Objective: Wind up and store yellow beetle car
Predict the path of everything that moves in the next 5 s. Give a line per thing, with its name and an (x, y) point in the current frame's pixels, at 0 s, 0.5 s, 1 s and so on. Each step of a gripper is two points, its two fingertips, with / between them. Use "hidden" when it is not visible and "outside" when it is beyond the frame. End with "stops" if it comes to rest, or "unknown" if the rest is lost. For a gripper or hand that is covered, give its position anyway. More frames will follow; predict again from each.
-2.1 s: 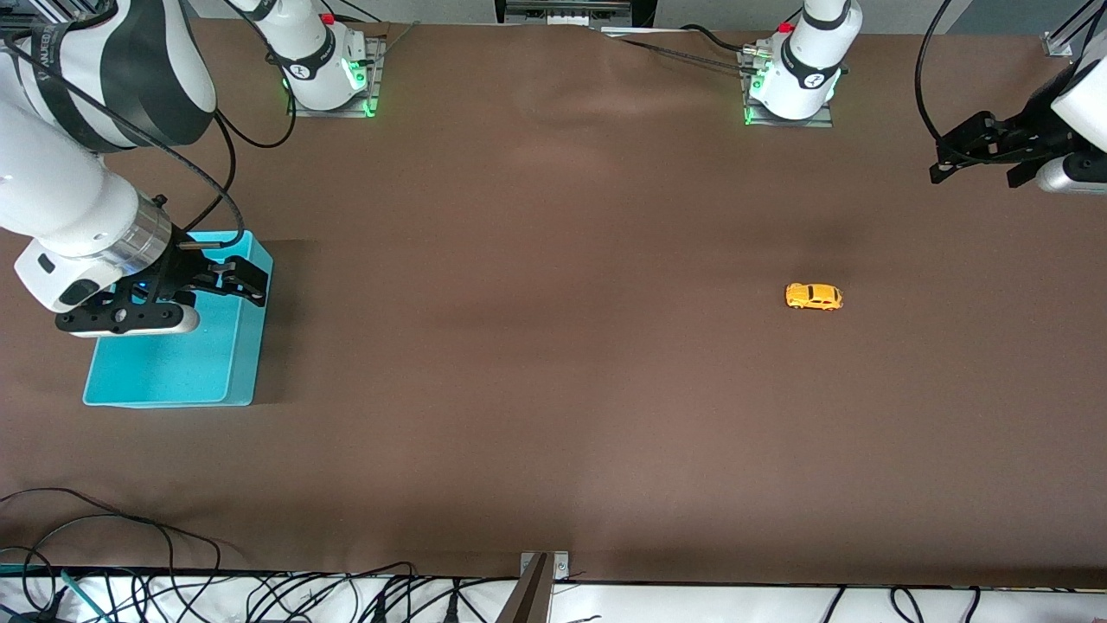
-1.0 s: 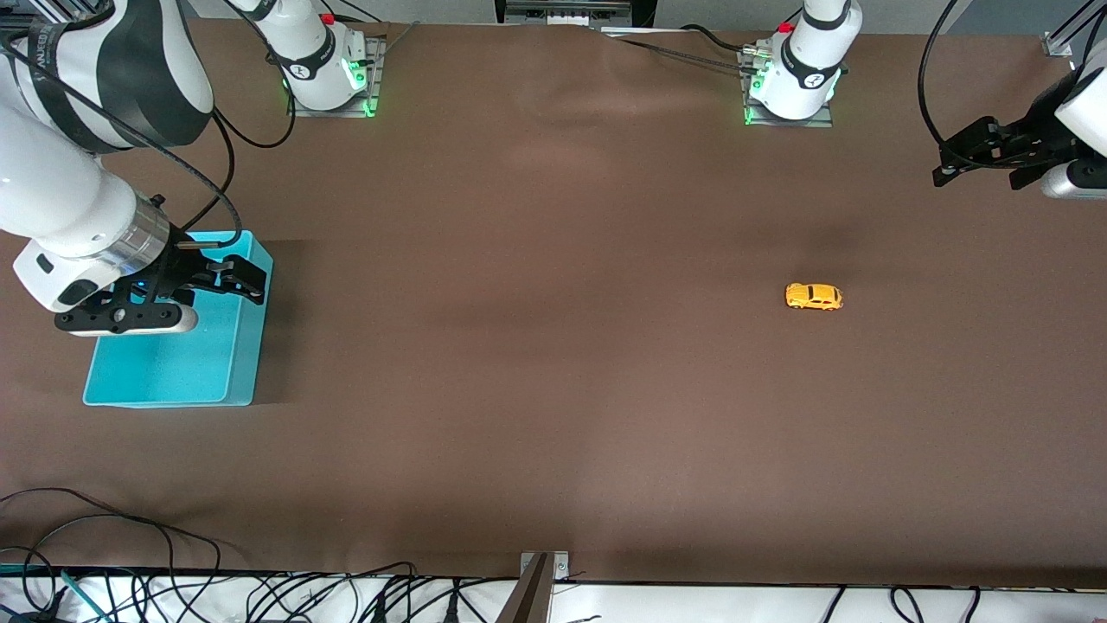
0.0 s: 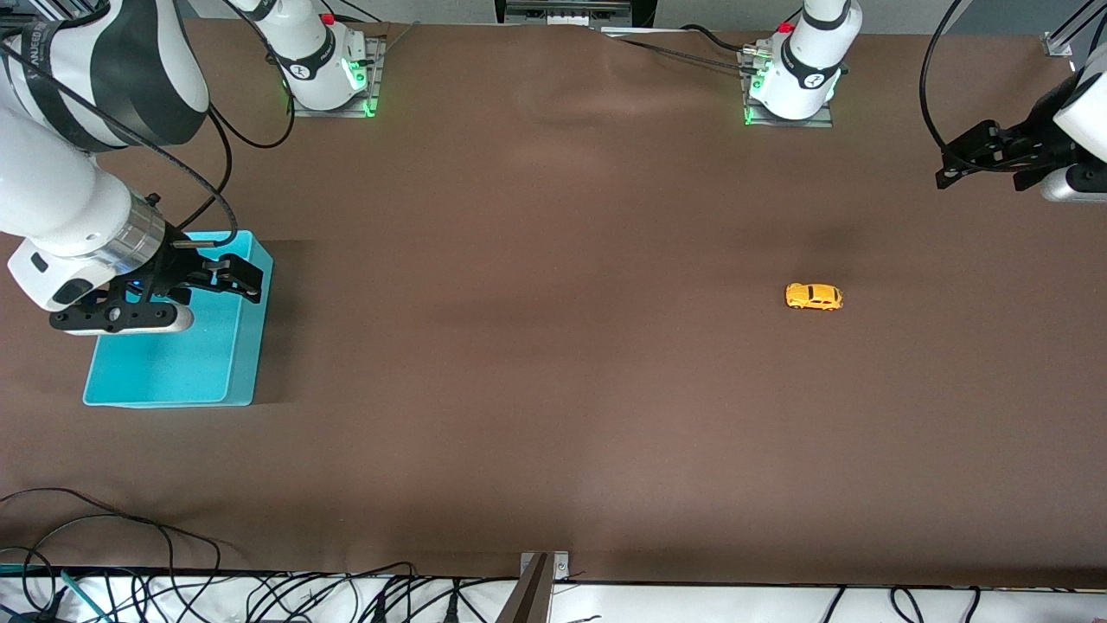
robot's left gripper: (941, 180)/(1012, 182) (941, 180)/(1012, 182) (941, 180)/(1012, 182) (941, 180)/(1012, 182) (942, 180)/(1013, 182) (943, 180)/(1013, 182) (943, 180)/(1013, 182) (943, 180)/(1013, 182) (928, 177)/(999, 181) (936, 176)/(1007, 178) (908, 220)/(969, 220)

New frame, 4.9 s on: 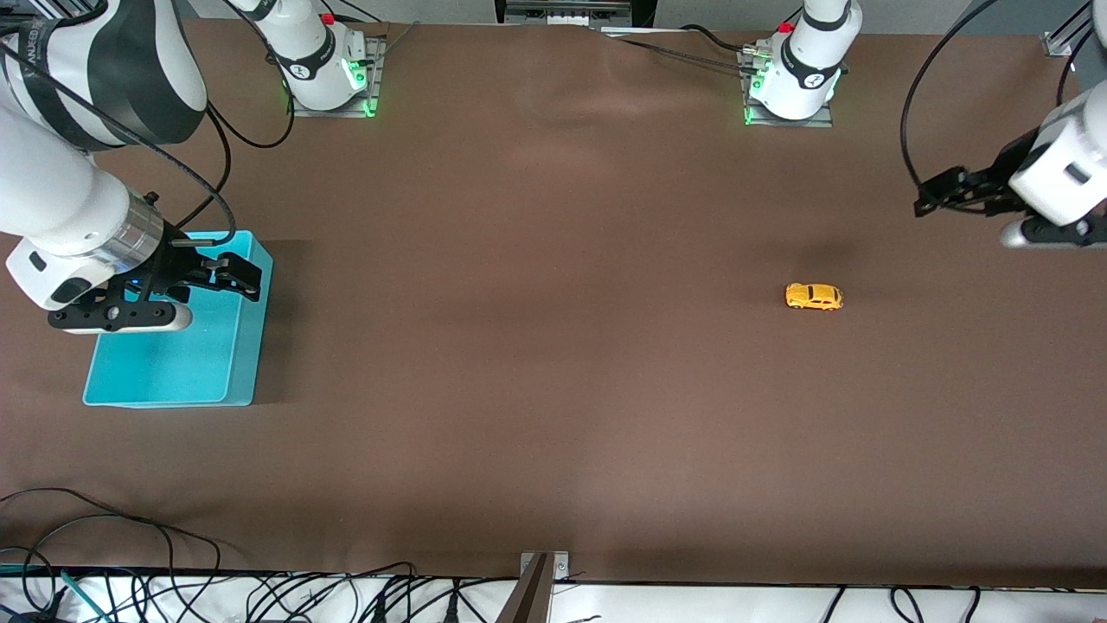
robot's left gripper: (920, 207)/(984, 207) (908, 230)/(969, 229) (877, 264)/(932, 263) (847, 263)/(897, 275) (840, 249)/(876, 282) (834, 256)/(854, 297) (821, 267)/(830, 309) (811, 273)/(816, 313) (810, 286)/(812, 306) stops

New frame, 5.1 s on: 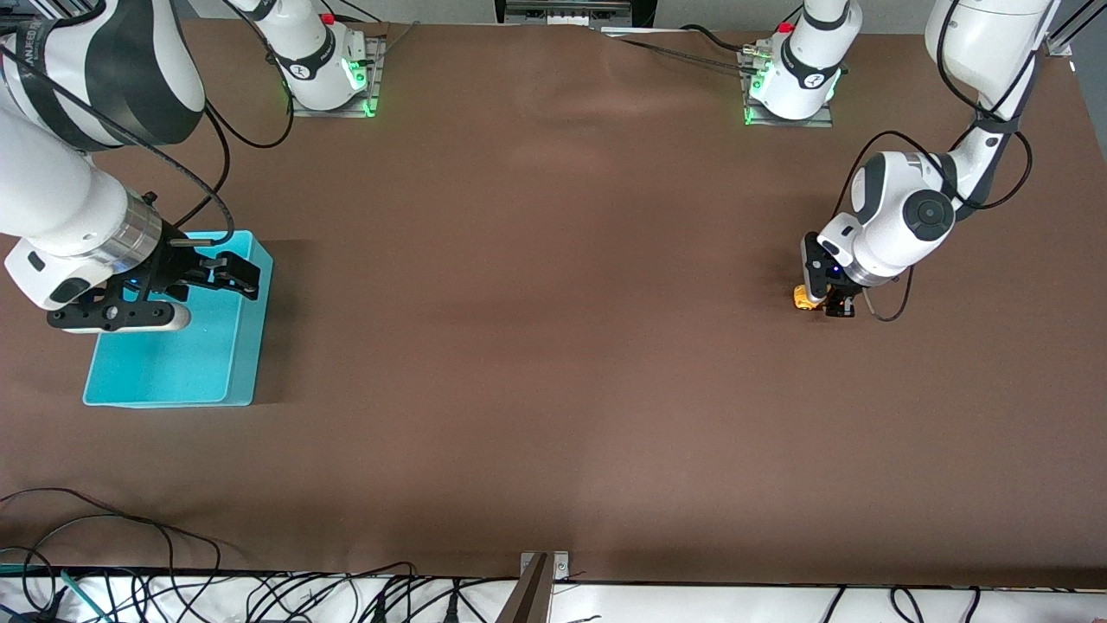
yellow toy beetle car: (822, 298) (851, 298) (892, 298) (906, 298) (906, 298) (906, 298) (906, 298) (856, 297) (757, 296) (542, 296) (329, 298)
robot's left gripper: (818, 288)/(821, 307) (847, 288)/(850, 308) (887, 289)/(890, 309) (904, 290)/(906, 310) (904, 291)/(906, 310) (903, 291)/(906, 311) (903, 291)/(906, 311) (897, 284)/(902, 320) (898, 283)/(903, 323) (911, 291)/(919, 331) (949, 279)/(962, 323)
robot's right gripper: (189, 295)/(253, 293) (189, 294)/(253, 292) (189, 292)/(253, 291) (189, 291)/(253, 290) (190, 290)/(254, 289) (190, 290)/(254, 289) (190, 290)/(254, 289) (190, 290)/(254, 289) (190, 290)/(254, 288) (190, 290)/(254, 288) (209, 293)/(273, 282)

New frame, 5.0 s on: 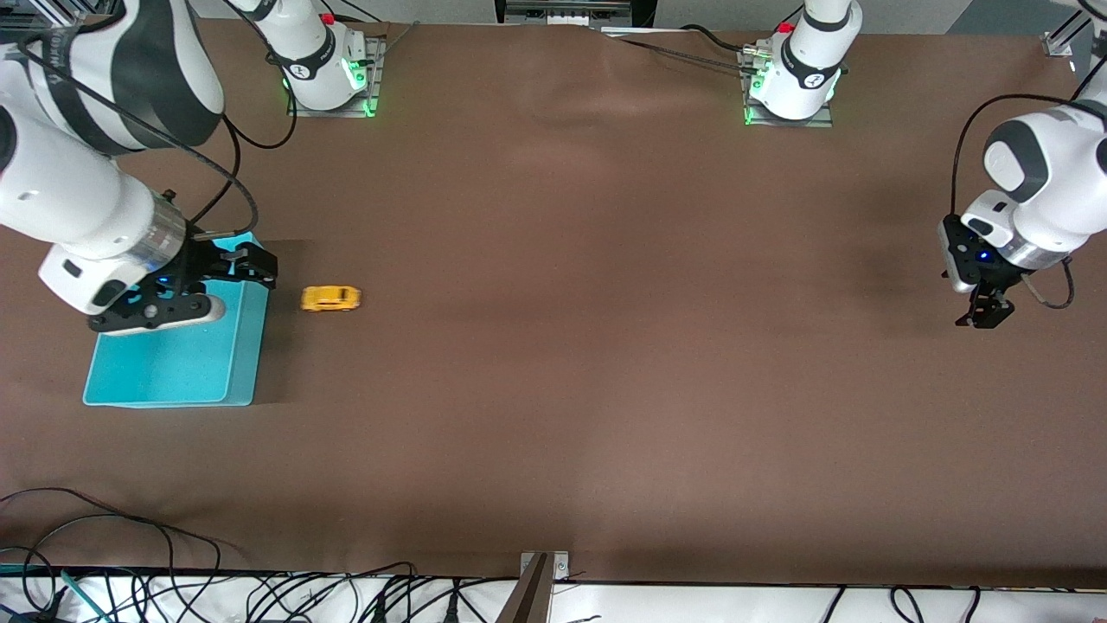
yellow toy beetle car: (330, 298) (301, 303) hidden (301, 303) (301, 303) (300, 302) (299, 301) (256, 281) (192, 278) stops
robot's left gripper: (948, 279)/(961, 323) (977, 259)/(997, 305) (992, 227)/(1040, 277) (1026, 157)/(1093, 201) (1006, 143)/(1081, 173) (997, 143)/(1075, 162) (1001, 142)/(1080, 159) (1001, 145)/(1081, 154) (1003, 145)/(1082, 153) (992, 148)/(1071, 158) (979, 151)/(1056, 162)
robot's right gripper: (207, 292)/(271, 283) (261, 316)/(311, 283) (294, 326)/(318, 281) (288, 324)/(304, 280) (293, 319)/(308, 278) (293, 312)/(303, 287) (294, 310)/(301, 292) (248, 283)/(259, 263) (162, 283)/(178, 266) (158, 282)/(173, 269) (172, 282)/(187, 270)

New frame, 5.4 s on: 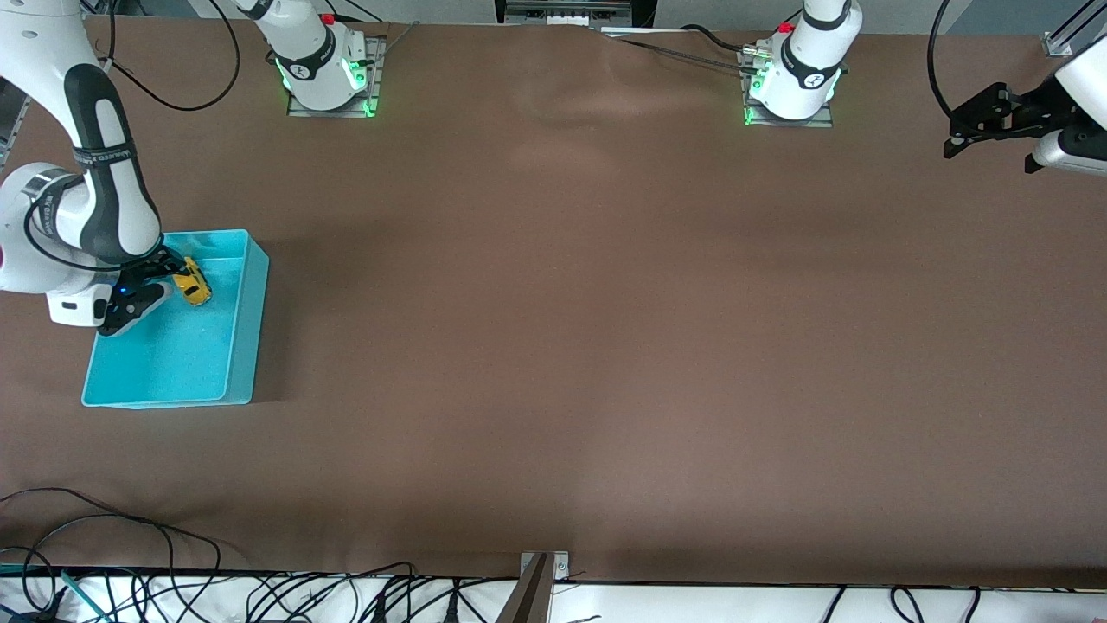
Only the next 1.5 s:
robot's left gripper: (950, 150)/(1023, 164) (952, 149)/(1026, 162) (972, 152)/(1046, 162) (972, 153)/(1046, 163)
robot's right gripper: (161, 290)/(185, 271) (92, 295)/(148, 268) (154, 282)/(218, 269) (173, 275)/(234, 265)

